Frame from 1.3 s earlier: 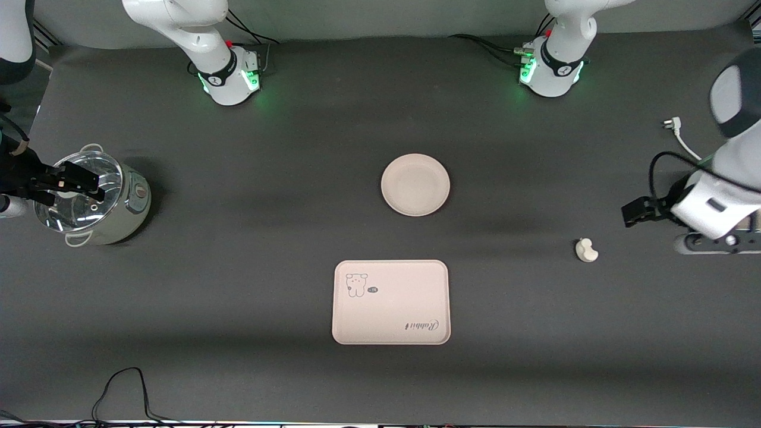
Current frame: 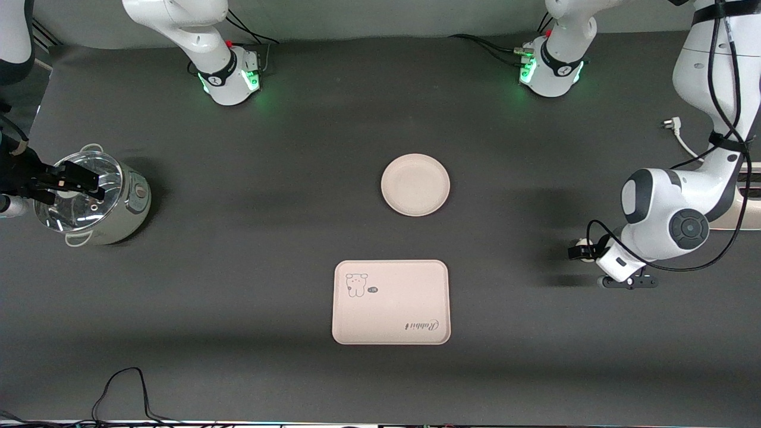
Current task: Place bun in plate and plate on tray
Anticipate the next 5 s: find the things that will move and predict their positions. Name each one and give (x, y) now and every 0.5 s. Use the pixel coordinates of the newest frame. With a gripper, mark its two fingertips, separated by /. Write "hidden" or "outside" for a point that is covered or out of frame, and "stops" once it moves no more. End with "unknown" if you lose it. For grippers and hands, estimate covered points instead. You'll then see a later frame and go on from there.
white bun: (586, 250) hidden hidden hidden hidden hidden (423, 197) stops
robot's left gripper: (573, 256)/(605, 256) (577, 251)/(589, 250) (481, 209)/(484, 208) (411, 175)/(414, 174) (406, 186)/(423, 181) (400, 190)/(430, 180) (464, 215)/(503, 205) (618, 212)/(666, 205) (630, 197)/(679, 192) (646, 199)/(696, 196) (645, 199)/(694, 196)
robot's right gripper: (55, 200)/(101, 196) (56, 200)/(102, 196) (56, 200)/(102, 196) (57, 201)/(102, 196) (54, 200)/(99, 197) (54, 200)/(100, 197) (80, 195)/(125, 189) (227, 156)/(271, 152) (323, 130)/(365, 126) (349, 163)/(384, 157) (360, 180)/(388, 176)

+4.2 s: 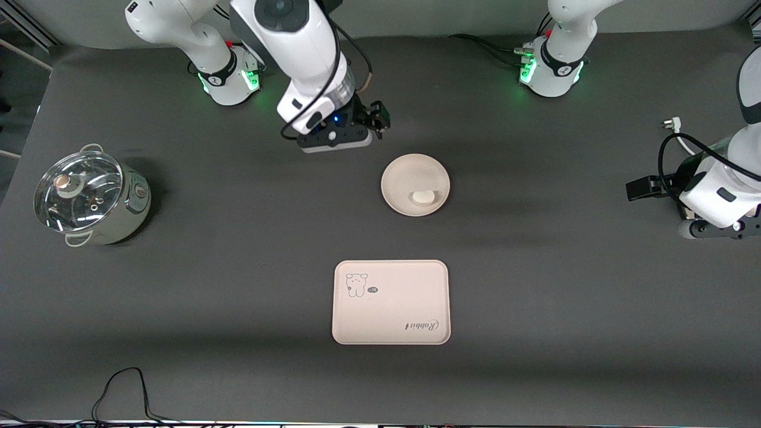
white bun: (423, 197) (423, 197) (423, 197) (423, 197) (423, 197) (424, 197) (426, 197) (425, 196) (404, 193) (396, 231) (394, 282)
round beige plate: (415, 184) (415, 184) (415, 184) (415, 184) (415, 184) (417, 185) (420, 186) (420, 186) (396, 184) (388, 220) (386, 270)
robot's left gripper: (633, 196)/(682, 192) (638, 201)/(688, 198) (645, 199)/(694, 196) (648, 200)/(699, 197) (683, 174)/(740, 169) (676, 175)/(733, 171) (676, 179)/(732, 175) (673, 185)/(728, 181) stops
robot's right gripper: (338, 141)/(378, 136) (352, 173)/(383, 168) (363, 186)/(390, 182) (361, 191)/(386, 187) (369, 185)/(394, 180) (376, 185)/(390, 182) (384, 184)/(385, 184) (387, 190)/(388, 190) (356, 192)/(357, 192) (347, 201)/(348, 200) (343, 273)/(345, 273)

